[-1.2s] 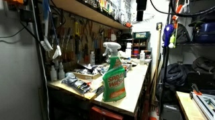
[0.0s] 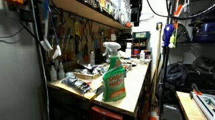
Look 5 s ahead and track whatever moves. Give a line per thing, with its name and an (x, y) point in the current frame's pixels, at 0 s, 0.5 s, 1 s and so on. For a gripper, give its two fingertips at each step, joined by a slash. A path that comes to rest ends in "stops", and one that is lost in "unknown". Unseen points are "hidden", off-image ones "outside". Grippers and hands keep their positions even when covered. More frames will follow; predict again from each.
gripper: (136, 27)/(134, 23) (138, 41)/(131, 43) (140, 54)/(130, 58) (134, 55)/(123, 57) (125, 59)/(115, 59) (124, 59)/(114, 58) (123, 63)/(114, 64) (124, 72)/(119, 74) (122, 75)/(115, 76) (120, 74)/(114, 75) (122, 77)/(116, 78)

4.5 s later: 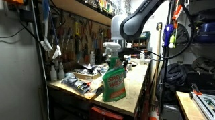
roll of gray duct tape: hidden hidden hidden (108, 68) (110, 64) (115, 59) (130, 55) (133, 57) (140, 60) (142, 64) (140, 64)
gripper: (120, 74)/(114, 75) (121, 77)/(116, 78) (118, 78)/(118, 78) (114, 67)/(113, 67) (113, 61)/(113, 61) (121, 57)/(120, 57) (135, 54)/(135, 54) (136, 55)/(136, 55) (145, 59)/(145, 59) (149, 64)/(148, 64) (145, 63)/(145, 63)

